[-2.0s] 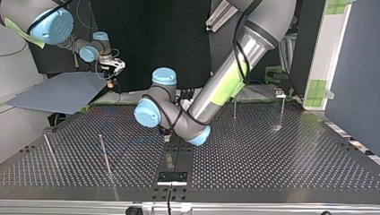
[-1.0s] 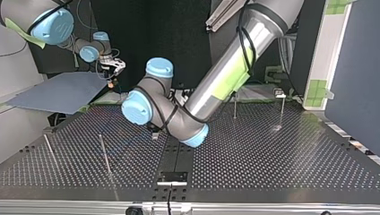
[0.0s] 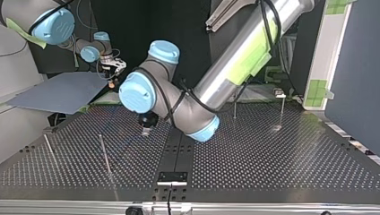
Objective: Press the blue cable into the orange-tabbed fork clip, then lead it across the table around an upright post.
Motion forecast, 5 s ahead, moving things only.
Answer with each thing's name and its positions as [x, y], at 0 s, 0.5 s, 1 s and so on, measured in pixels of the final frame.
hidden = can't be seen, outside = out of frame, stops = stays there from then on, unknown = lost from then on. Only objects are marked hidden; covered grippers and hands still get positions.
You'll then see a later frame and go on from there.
robot's left gripper: [146, 129] [131, 138] [124, 132] [122, 132] [129, 133] [130, 133] [130, 128] [130, 123] [132, 125] [133, 119] [140, 107]

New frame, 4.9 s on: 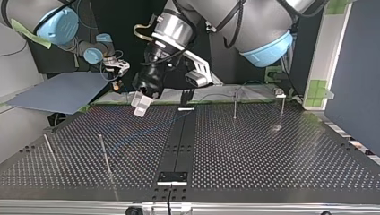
robot's left gripper: [138, 110] [152, 100] [164, 92] [171, 81] [185, 66] [199, 52] [202, 46] [200, 56] stops

